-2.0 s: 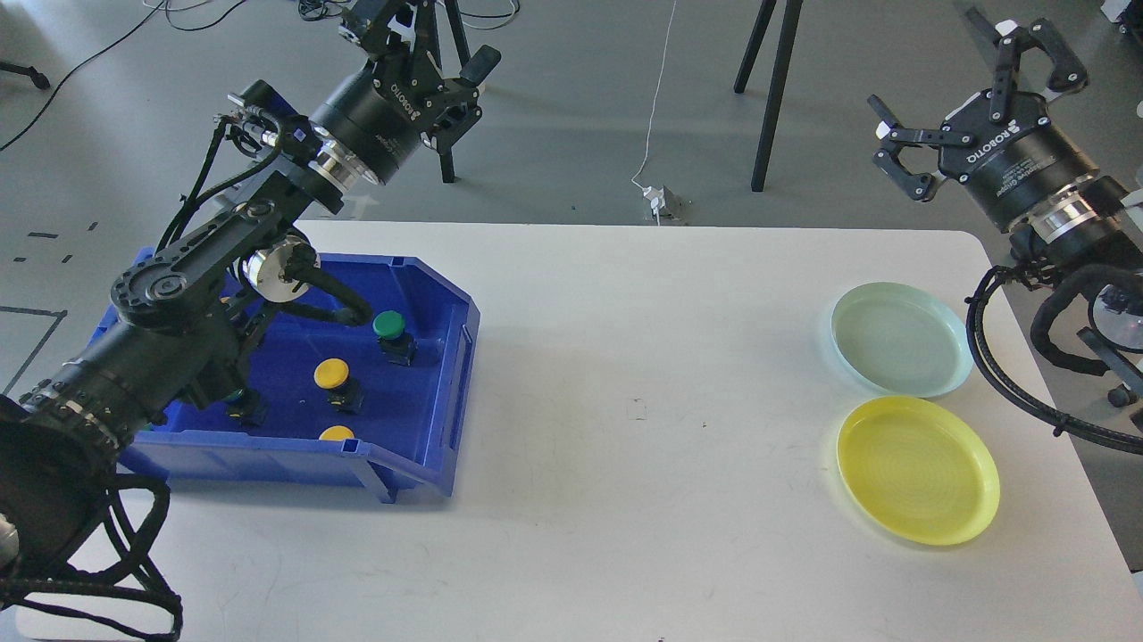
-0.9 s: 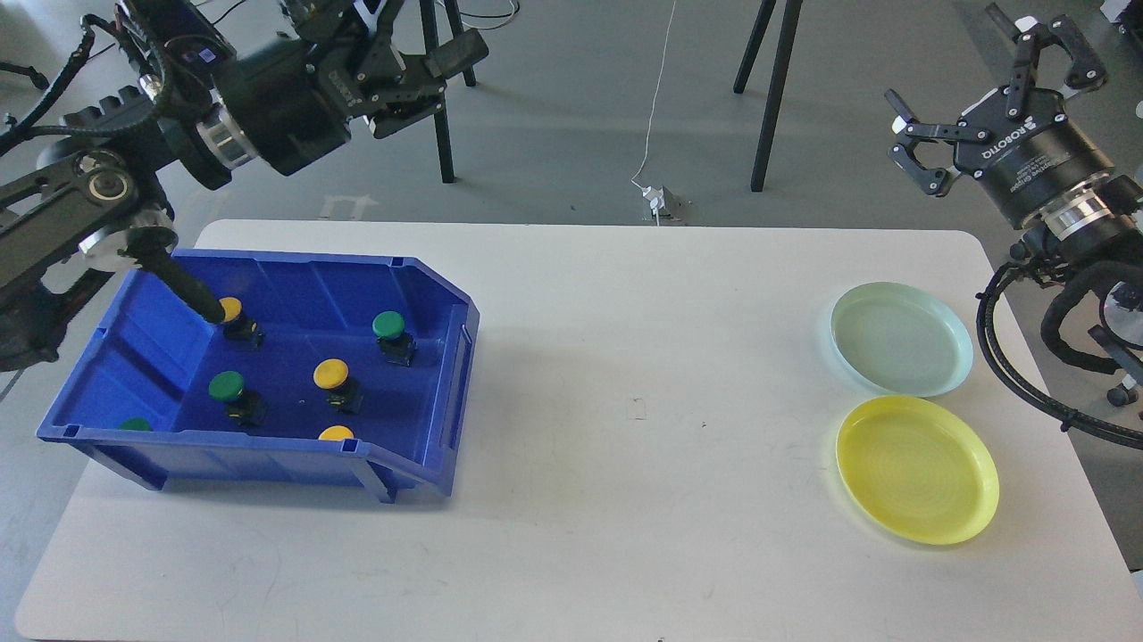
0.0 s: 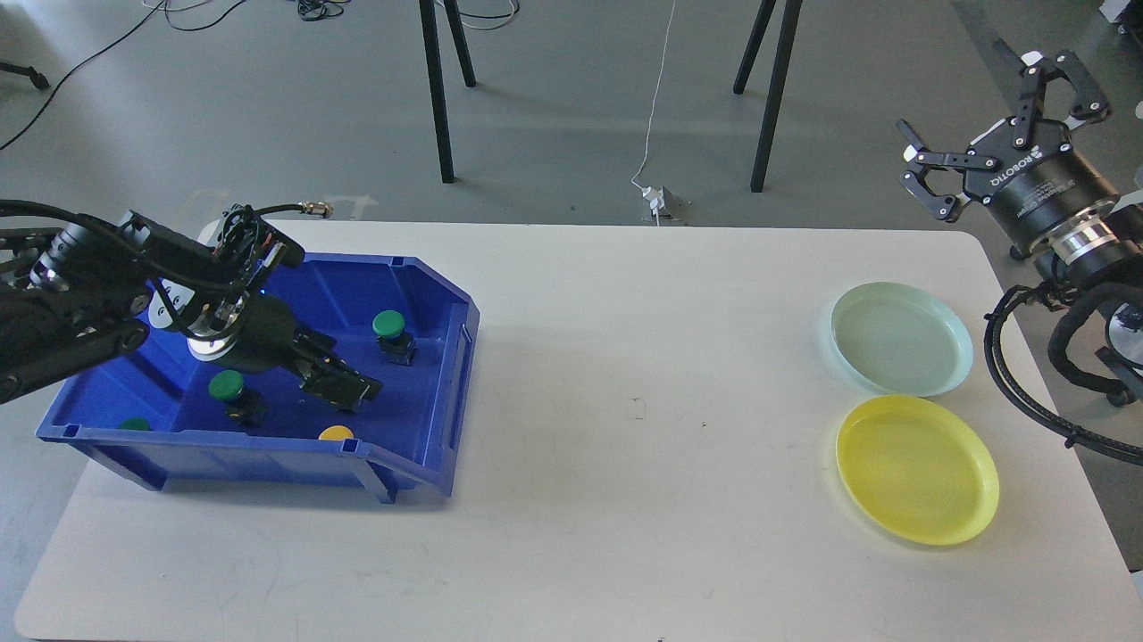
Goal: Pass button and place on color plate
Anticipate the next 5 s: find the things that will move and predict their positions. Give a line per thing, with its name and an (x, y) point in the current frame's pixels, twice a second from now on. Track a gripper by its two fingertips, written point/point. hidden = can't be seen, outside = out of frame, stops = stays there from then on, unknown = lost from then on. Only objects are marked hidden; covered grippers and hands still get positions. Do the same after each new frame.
yellow push button: (338, 385) (338, 385) (338, 385) (338, 385) (339, 368) (392, 271) (582, 224) (674, 226) (677, 226) (678, 225) (694, 226)
robot's left gripper: (368, 386)/(322, 348) (353, 384)/(304, 349) (355, 387)/(306, 354) (349, 385)/(324, 369) (339, 376)/(336, 374) (332, 275)/(329, 272) (611, 168)/(609, 170) (661, 217)/(659, 220) (662, 216)/(660, 219) (662, 215)/(660, 218) (664, 199)/(642, 231)
robot's right gripper: (996, 41)/(905, 115) (996, 53)/(907, 125) (996, 59)/(907, 130) (999, 59)/(910, 130) (1000, 63)/(911, 134) (1022, 99)/(937, 164) (928, 172)/(862, 249) (767, 216)/(718, 303) (718, 179)/(677, 251) (692, 205)/(683, 223) (699, 215)/(698, 216)

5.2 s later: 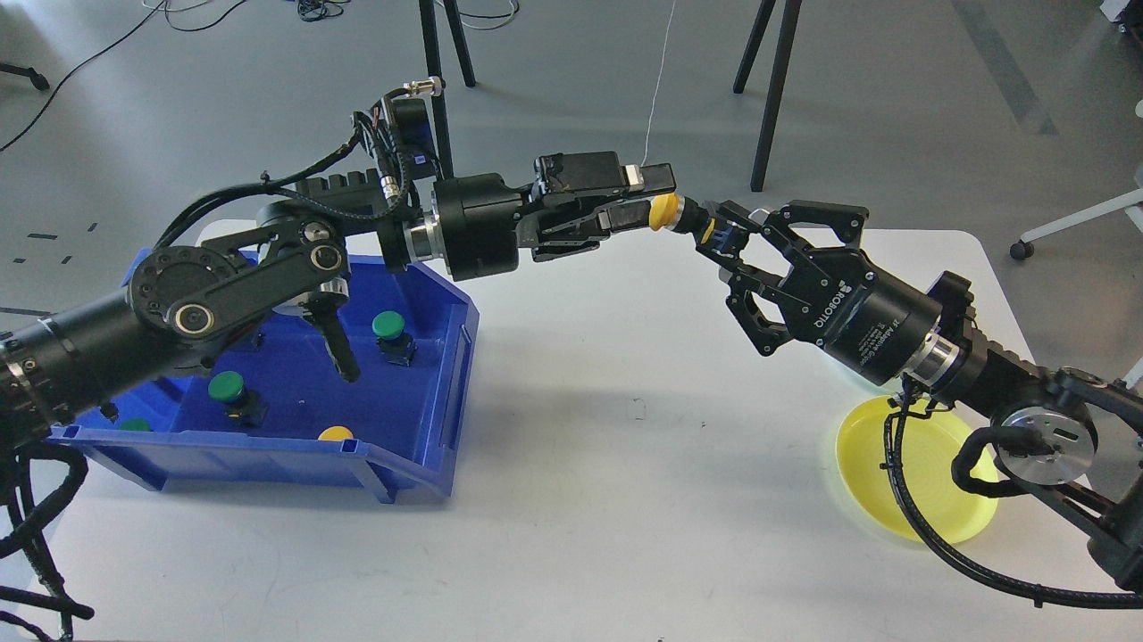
yellow push button: (702, 226) (848, 305) (919, 429) (918, 461) (934, 460) stops
green push button: (236, 398) (236, 398) (236, 398) (236, 398) (236, 398) (236, 398) (236, 398) (236, 398) (236, 398) (256, 382) (329, 249)
robot's left gripper: (662, 184)/(641, 223) (659, 181)/(639, 221) (666, 181)/(645, 222) (466, 81)/(451, 128) (327, 307)/(279, 285) (296, 365)/(244, 343) (258, 375)/(203, 353) (246, 401)/(199, 384) (243, 400)/(207, 387) (233, 391)/(228, 389) (283, 253)/(277, 252)
robot's right gripper: (710, 224)/(710, 225) (914, 308)/(913, 308) (924, 426)/(903, 438) (941, 415)/(869, 452) (1015, 213)/(917, 255) (1021, 203)/(923, 248) (1018, 218)/(920, 262) (1018, 222)/(921, 266) (1017, 230)/(921, 273) stops

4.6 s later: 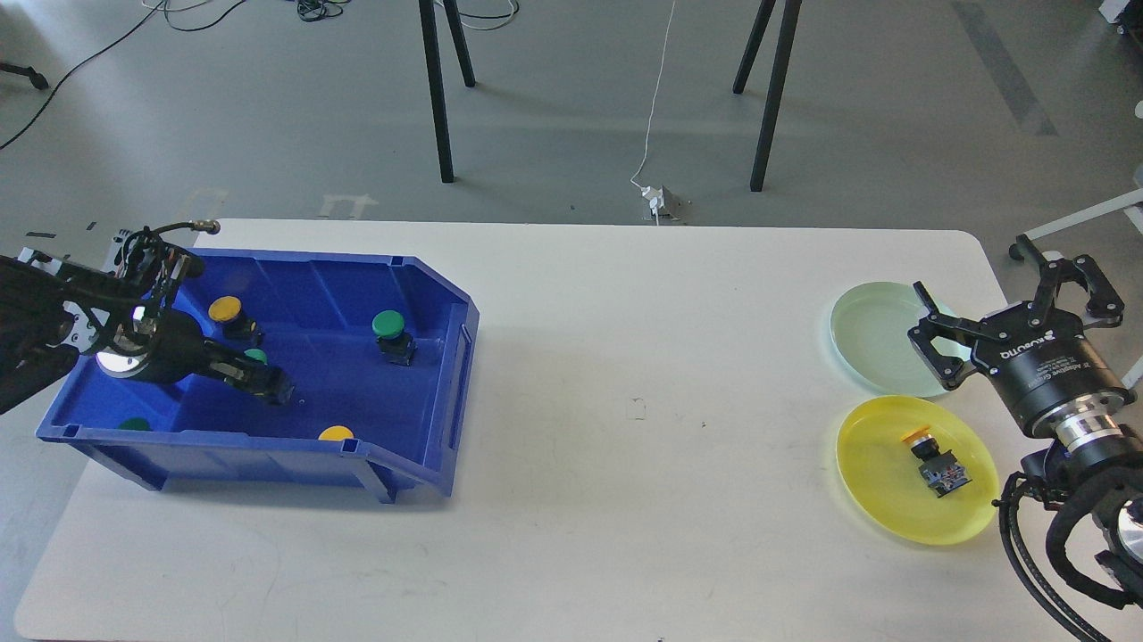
green push button: (264, 376) (355, 198) (620, 178) (625, 181) (628, 183) (630, 183) (661, 175) (775, 179) (907, 270) (905, 328) (899, 337)
robot's left gripper: (249, 381)/(244, 379) (335, 193)/(330, 193) (600, 173)/(597, 177) (608, 184)/(605, 189) (610, 183)/(607, 187) (610, 182)/(607, 187) (611, 162)/(592, 199) (607, 156)/(588, 195) (609, 157)/(591, 196) (610, 156)/(592, 195) (577, 118)/(566, 173)
robot's right gripper: (1019, 235)/(922, 278) (1008, 227)/(916, 279) (862, 226)/(807, 298) (722, 158)/(666, 238) (646, 159)/(624, 195) (641, 163)/(629, 184) (637, 169)/(635, 172) (862, 186)/(861, 187) (944, 281)/(942, 282) (927, 327)/(895, 339) (931, 289)/(863, 325)

